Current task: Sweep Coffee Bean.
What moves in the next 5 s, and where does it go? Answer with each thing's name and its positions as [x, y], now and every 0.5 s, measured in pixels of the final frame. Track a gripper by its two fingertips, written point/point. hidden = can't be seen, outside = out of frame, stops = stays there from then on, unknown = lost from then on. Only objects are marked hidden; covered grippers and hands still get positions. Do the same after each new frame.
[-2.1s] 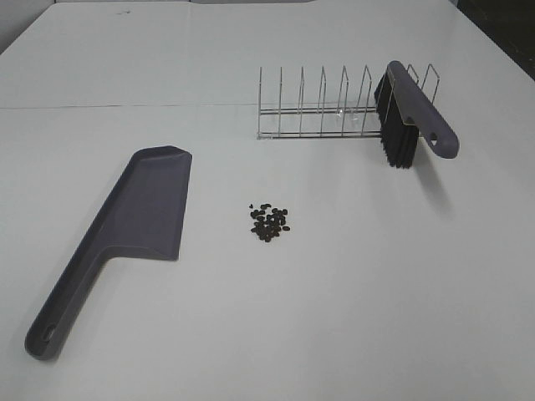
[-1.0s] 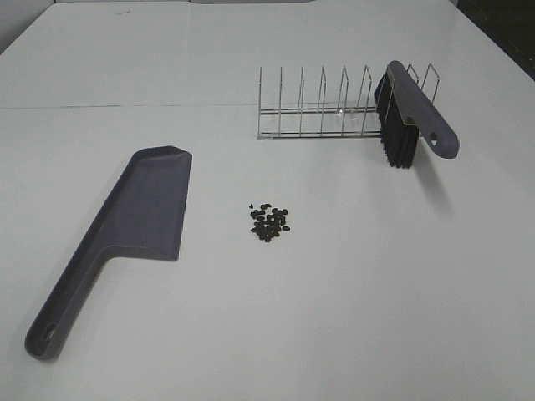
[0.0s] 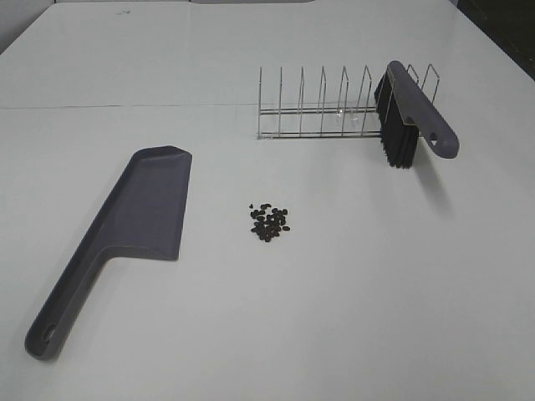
left gripper: outside outside outside outside outside [0, 263]/[77, 266] [12, 268]/[104, 272] [26, 270]/[114, 276] [35, 272]/[116, 282] [49, 274]/[107, 282] [61, 276]/[91, 282]

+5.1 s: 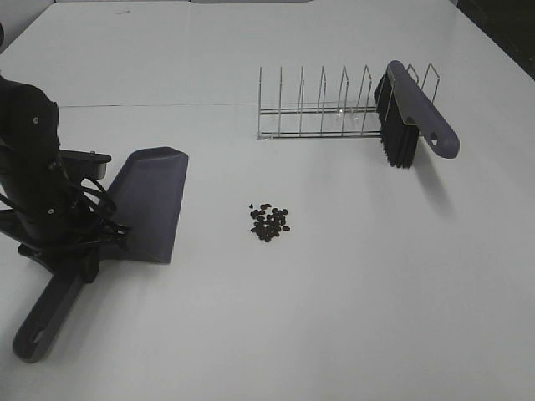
grey dustpan: [115, 235] [92, 240] [80, 246] [80, 245] [81, 248] [82, 247] [84, 246] [85, 245] [85, 245] [86, 244] [101, 241]
grey brush with black bristles: [410, 115] [410, 115] [410, 115] [410, 115] [410, 115] [410, 115] [410, 115] [411, 115] [411, 113] [420, 81] [436, 64]
left gripper: [63, 277]/[89, 282] [31, 284]/[60, 290] [12, 295]/[42, 300] [12, 292]/[43, 297] [12, 293]/[43, 299] [14, 292]/[45, 297] [17, 289]/[47, 294] [18, 288]/[48, 293] [18, 288]/[48, 293] [19, 287]/[49, 292] [36, 282]/[65, 288]
right gripper: outside outside outside outside [437, 76]/[506, 75] [390, 107]/[453, 105] [378, 121]/[435, 117] [389, 123]/[428, 117] [397, 123]/[423, 115] [403, 91]/[435, 81] [419, 76]/[454, 64]

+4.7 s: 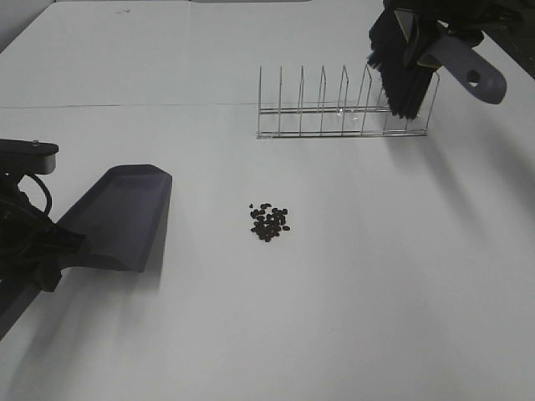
grey dustpan: [86, 243] [114, 239] [141, 236] [162, 234] stops
grey brush with black bristles: [426, 57] [444, 71] [462, 85] [467, 112] [457, 151] [395, 176] [319, 221] [279, 248] [233, 238] [213, 195] [241, 142]
dark coffee beans: [269, 222] [269, 222] [269, 222] [269, 222] [269, 222] [269, 222] [267, 223] hidden hidden hidden [174, 227]
left gripper: [20, 287]/[50, 292] [49, 278]/[78, 285] [78, 269]/[105, 278] [100, 264]/[125, 276] stops
right gripper: [407, 66]/[443, 55] [429, 84]/[464, 73] [450, 102]/[486, 90] [456, 130]/[490, 119] [442, 168]/[473, 157] [377, 190]/[406, 180] [297, 222]/[324, 216] [253, 244]/[283, 240] [209, 233]/[242, 235] [192, 193]/[227, 198] [220, 151]/[257, 151]

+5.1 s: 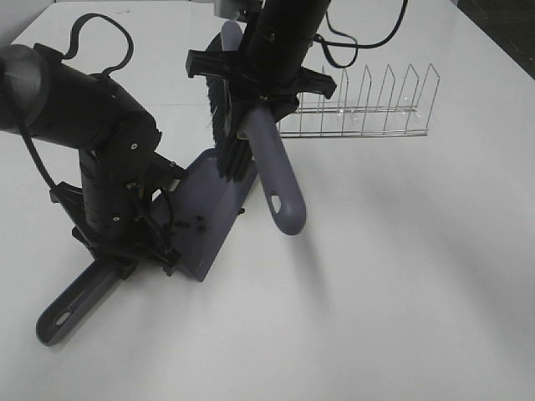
grey dustpan: [166, 234] [167, 234] [173, 226] [164, 220] [164, 219] [165, 219] [165, 218] [166, 218] stops
grey brush with black bristles: [250, 128] [352, 138] [386, 164] [381, 176] [371, 172] [337, 179] [294, 182] [251, 184] [207, 186] [288, 156] [349, 143]
dark coffee beans: [174, 227] [175, 227] [178, 220] [168, 214] [168, 214] [169, 213] hidden hidden hidden hidden [171, 214]
left gripper: [101, 264]/[124, 279] [103, 265]/[126, 280] [112, 263]/[137, 275] [104, 256]/[129, 269] [103, 255]/[128, 268] [104, 254]/[129, 267] [104, 253]/[130, 266] stops
right gripper: [230, 140]/[267, 139] [330, 149]/[366, 141] [364, 171]/[395, 160] [358, 185]/[389, 174] [348, 183]/[378, 172] [316, 192]/[345, 182] [274, 188]/[304, 185] [231, 184]/[262, 187] [187, 180]/[220, 189] [269, 159]/[302, 157] [330, 151]/[364, 143]

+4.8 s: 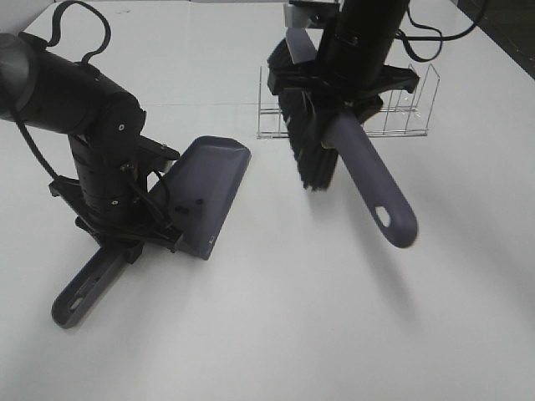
grey dustpan: [168, 216] [171, 218] [175, 220] [177, 221] [177, 222] [177, 223] [177, 223] [178, 225] [180, 225] [185, 223] [189, 221]
grey brush with black bristles: [336, 138] [368, 149] [401, 161] [423, 170] [412, 155] [399, 142] [390, 134] [388, 131] [389, 129] [390, 125] [391, 122]
dark coffee beans: [171, 213] [173, 215] [175, 217] [177, 219] [177, 219] [177, 220] [177, 221] [178, 222] [179, 223] [182, 222] [186, 221]
left gripper: [106, 250]/[131, 263] [110, 252]/[135, 265] [114, 255]/[140, 267] [117, 256]/[143, 269] [117, 258]/[143, 270] [117, 259]/[142, 272] [116, 260]/[142, 273] [117, 262]/[143, 274] [120, 263]/[147, 275] [126, 262]/[153, 273] [132, 262]/[158, 272]
right gripper: [318, 145]/[352, 138] [349, 159]/[382, 150] [381, 172]/[412, 162] [403, 182]/[433, 170] [395, 164]/[423, 155] [383, 148]/[412, 141] [375, 140]/[404, 135] [374, 138]/[403, 132] [373, 130]/[404, 125] [371, 104]/[408, 103] [369, 77]/[412, 80]

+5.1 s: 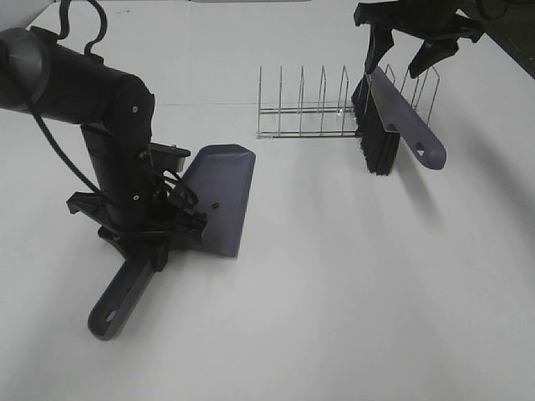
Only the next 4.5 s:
grey dustpan: [190, 221] [204, 205] [209, 204] stops
dark coffee beans: [186, 221] [197, 209] stops
left gripper: [133, 261]/[159, 272] [150, 246]/[177, 254] [134, 226]/[172, 233] [53, 167]/[104, 169] [5, 132]/[63, 130] outside outside outside outside outside
right gripper: [369, 74]/[412, 77] [416, 66]/[470, 71] [473, 99]/[533, 102] outside outside outside outside outside outside outside

